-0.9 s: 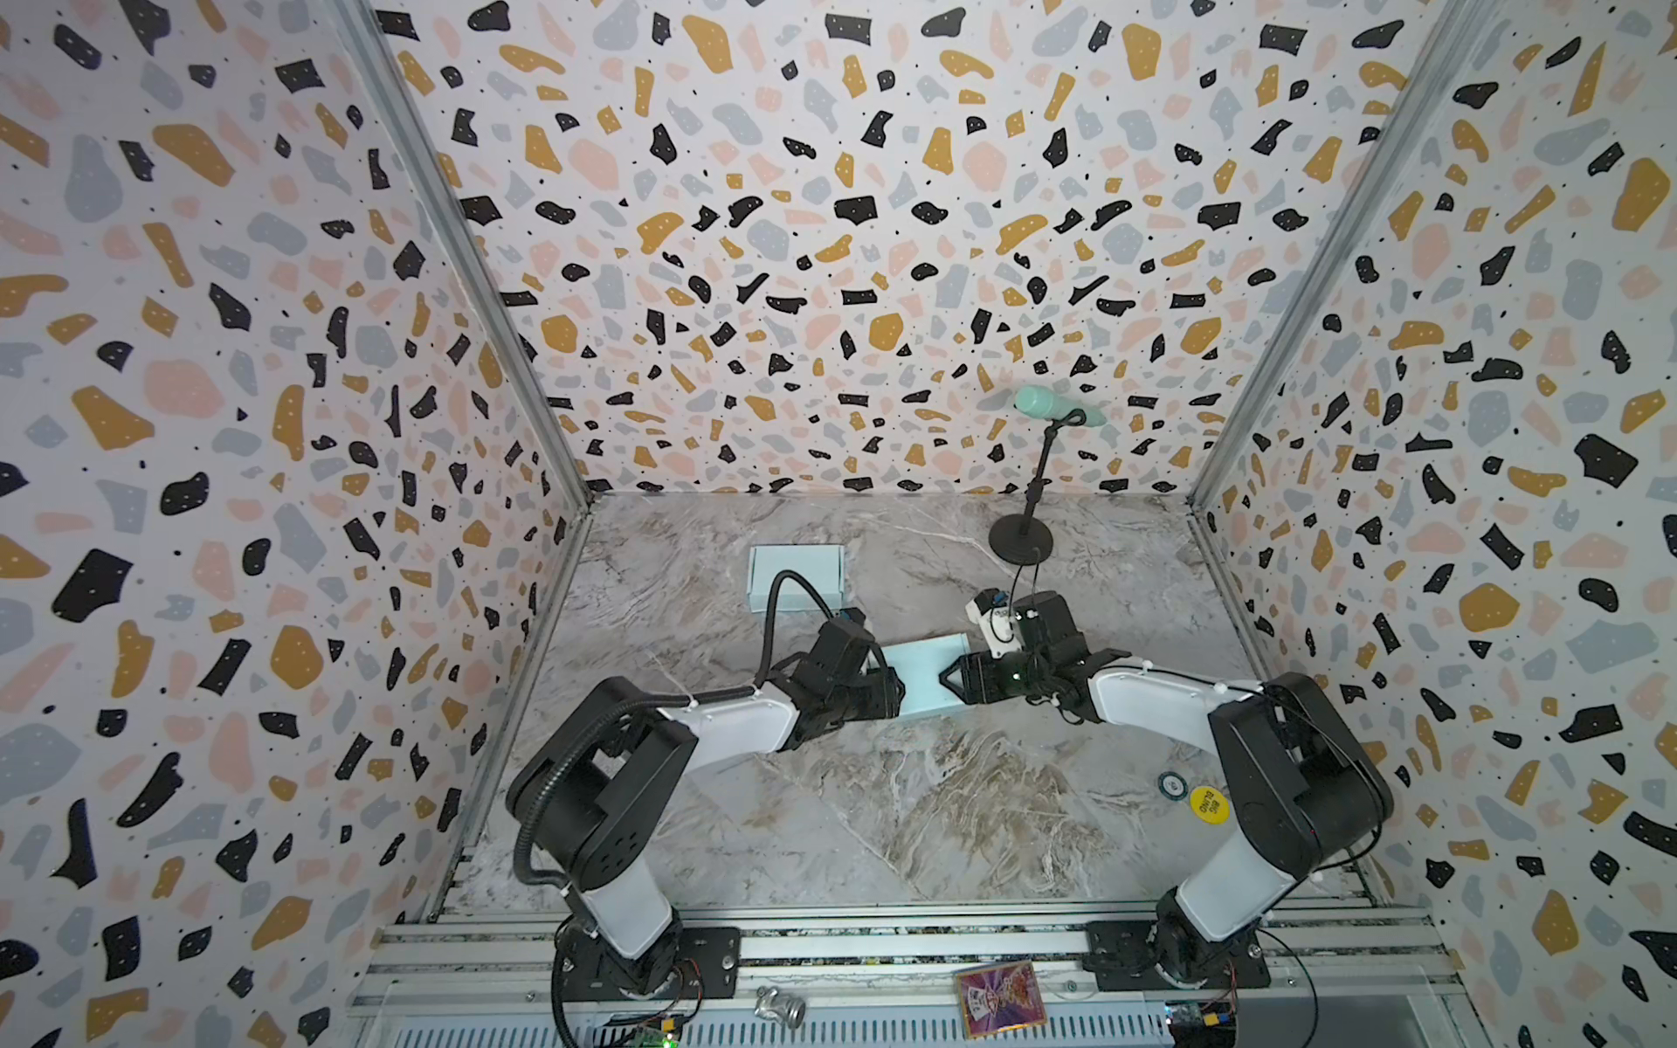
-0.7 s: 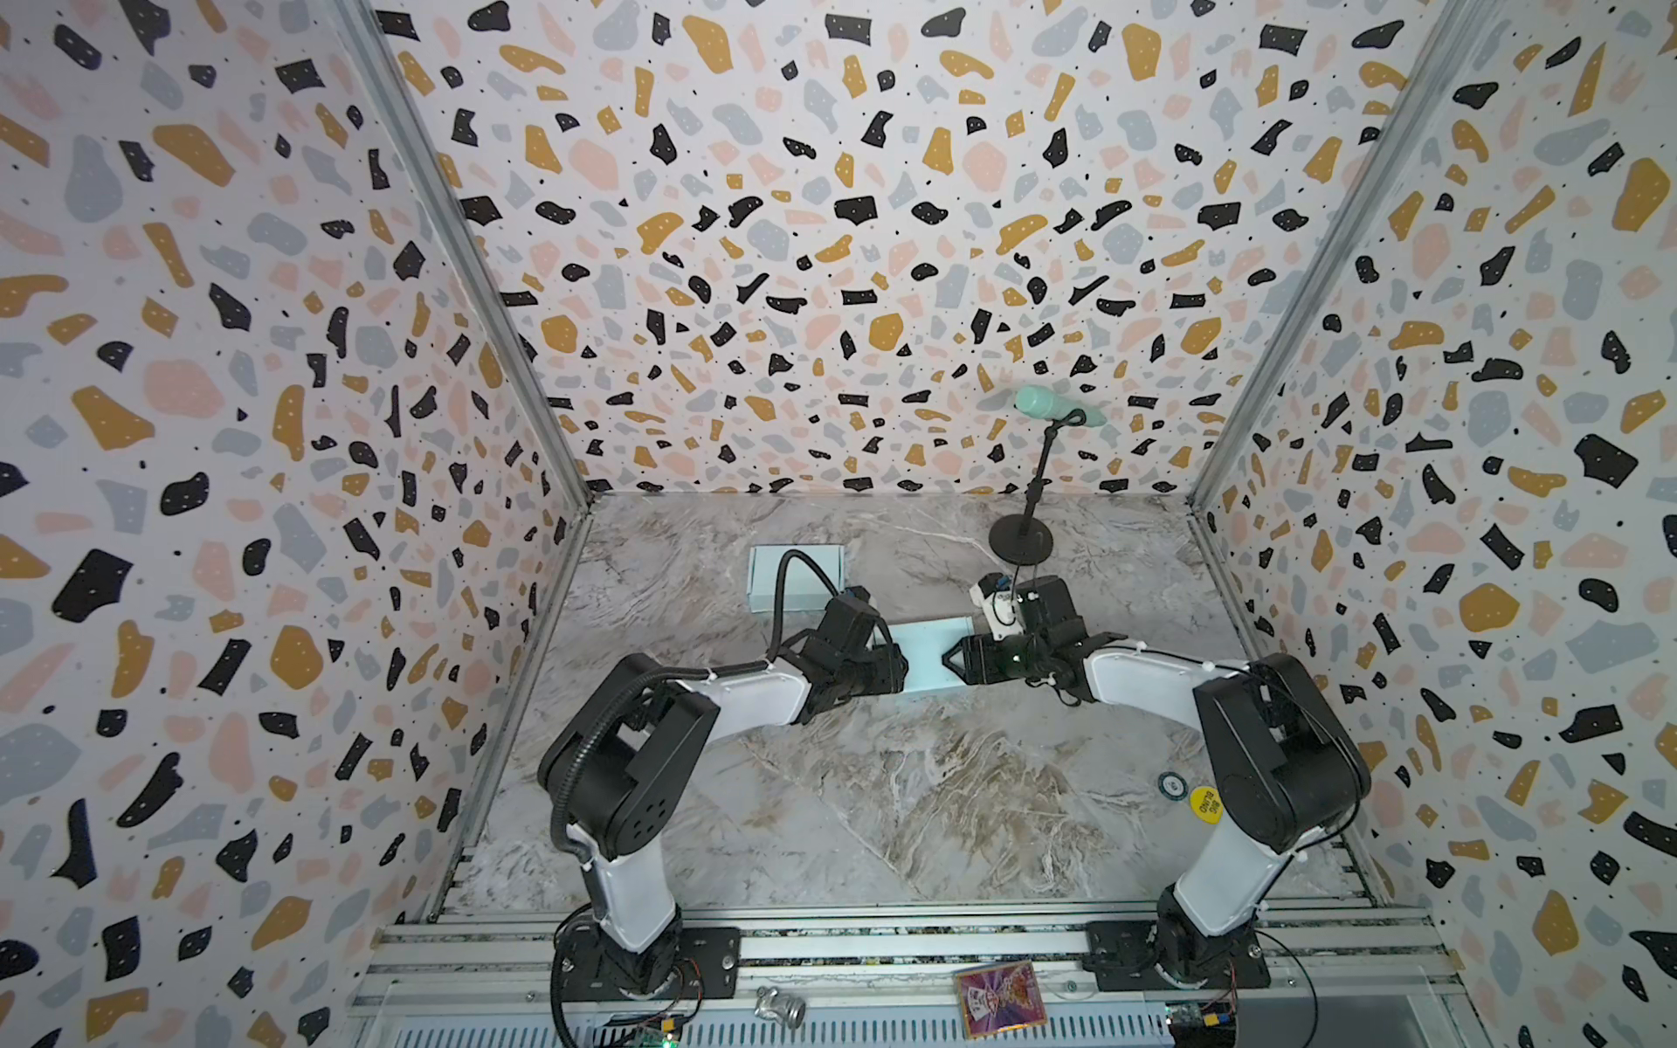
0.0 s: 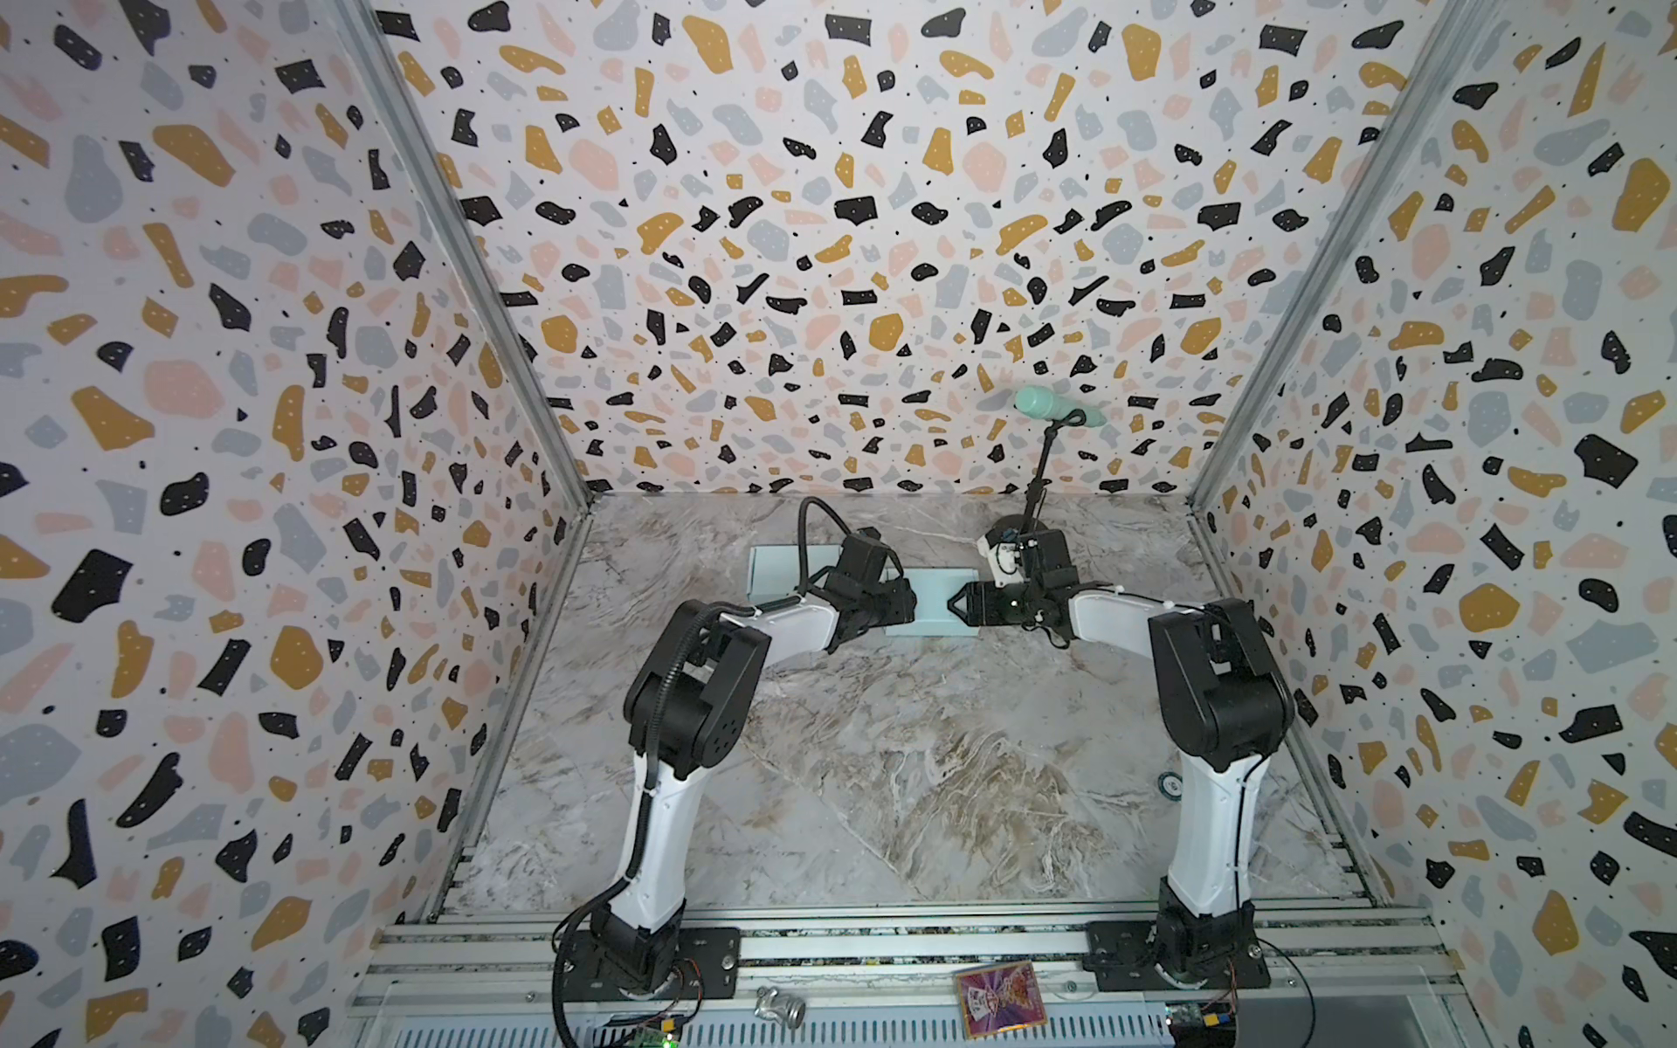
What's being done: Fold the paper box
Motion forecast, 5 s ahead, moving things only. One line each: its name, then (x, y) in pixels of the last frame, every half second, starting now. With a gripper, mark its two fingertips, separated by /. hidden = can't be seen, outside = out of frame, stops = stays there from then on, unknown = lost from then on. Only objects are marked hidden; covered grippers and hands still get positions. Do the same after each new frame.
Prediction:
robot's left gripper: (890, 604)/(922, 601) (886, 585)/(917, 582) (884, 579)/(915, 574) (884, 578)/(916, 574) (885, 579)/(922, 575) (885, 585)/(929, 580) (882, 572)/(932, 566) (859, 576)/(913, 571) (783, 623)/(848, 621) (697, 670)/(770, 663) (631, 667)/(709, 644)
robot's right gripper: (950, 602)/(978, 601) (945, 583)/(971, 582) (942, 573)/(968, 573) (941, 572)/(969, 572) (937, 574)/(970, 574) (934, 579)/(972, 579) (938, 571)/(977, 570) (954, 579)/(997, 576) (986, 621)/(1035, 615) (1033, 656)/(1091, 648) (1082, 668)/(1149, 670)

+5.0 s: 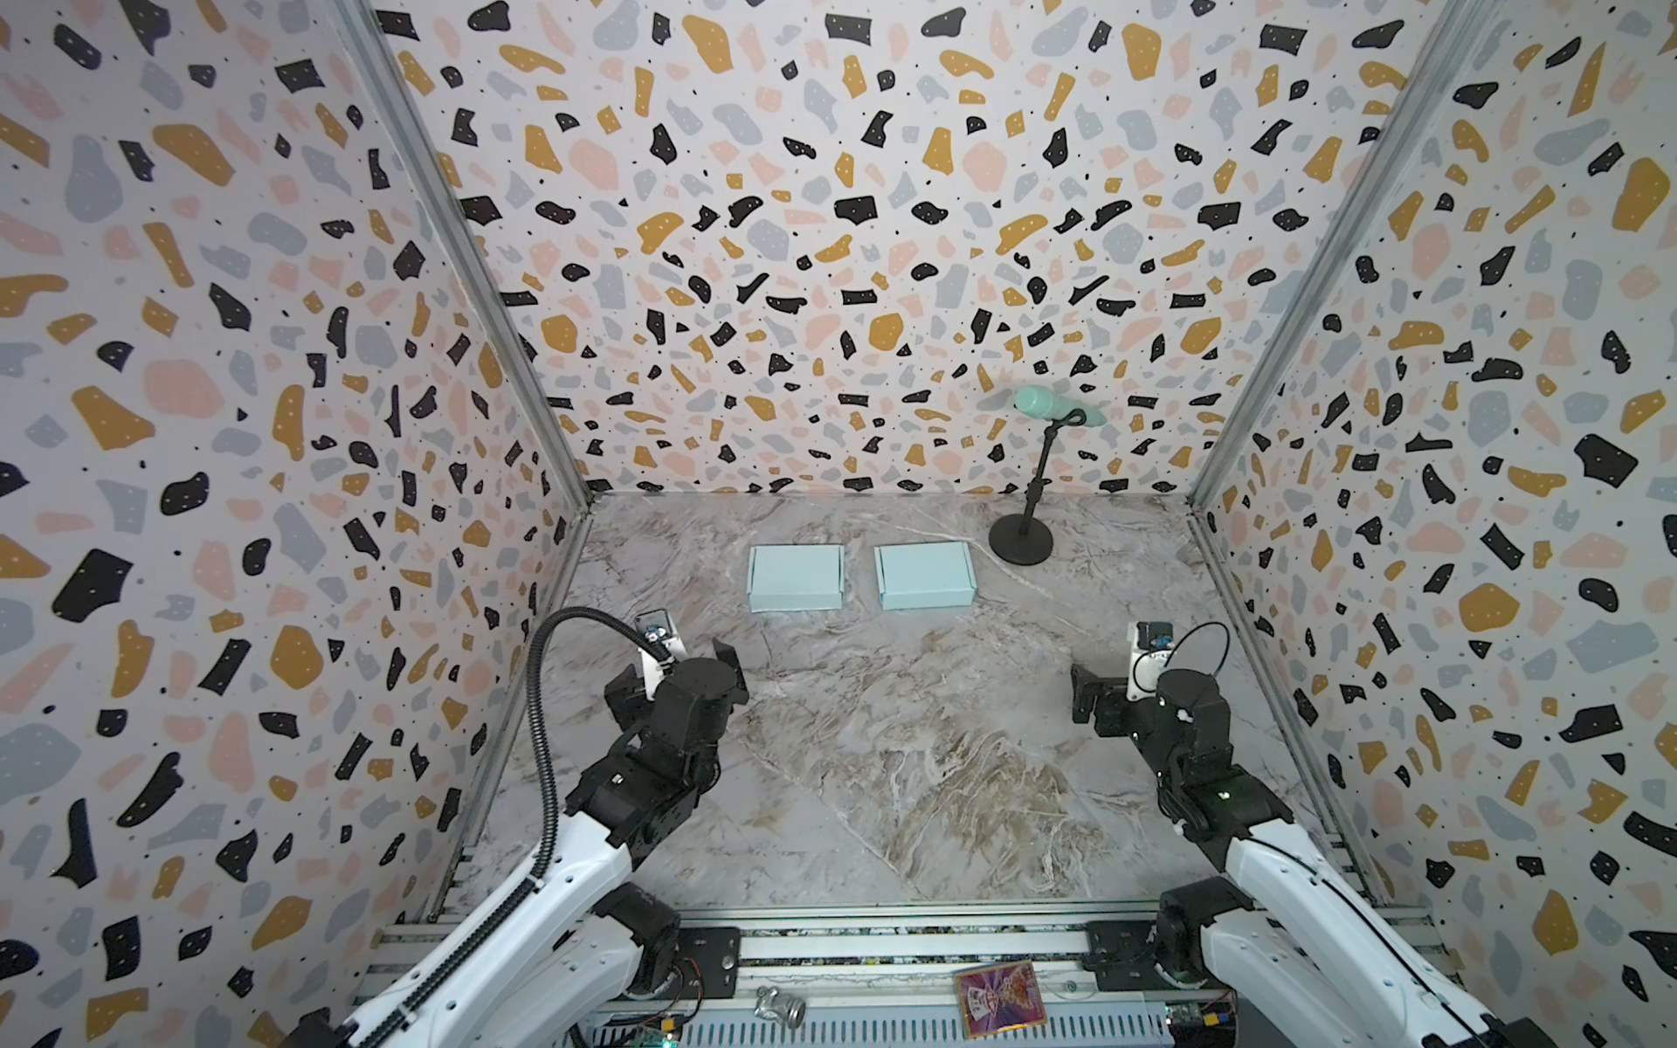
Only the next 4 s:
robot's left gripper: (634, 667)/(712, 644) (611, 688)/(686, 666) (603, 708)/(675, 681) (596, 695)/(665, 665) (602, 679)/(672, 652) stops
robot's right gripper: (1078, 668)/(1145, 668) (1097, 679)/(1168, 678) (1104, 694)/(1174, 696) (1107, 679)/(1175, 682) (1106, 648)/(1172, 651) stops

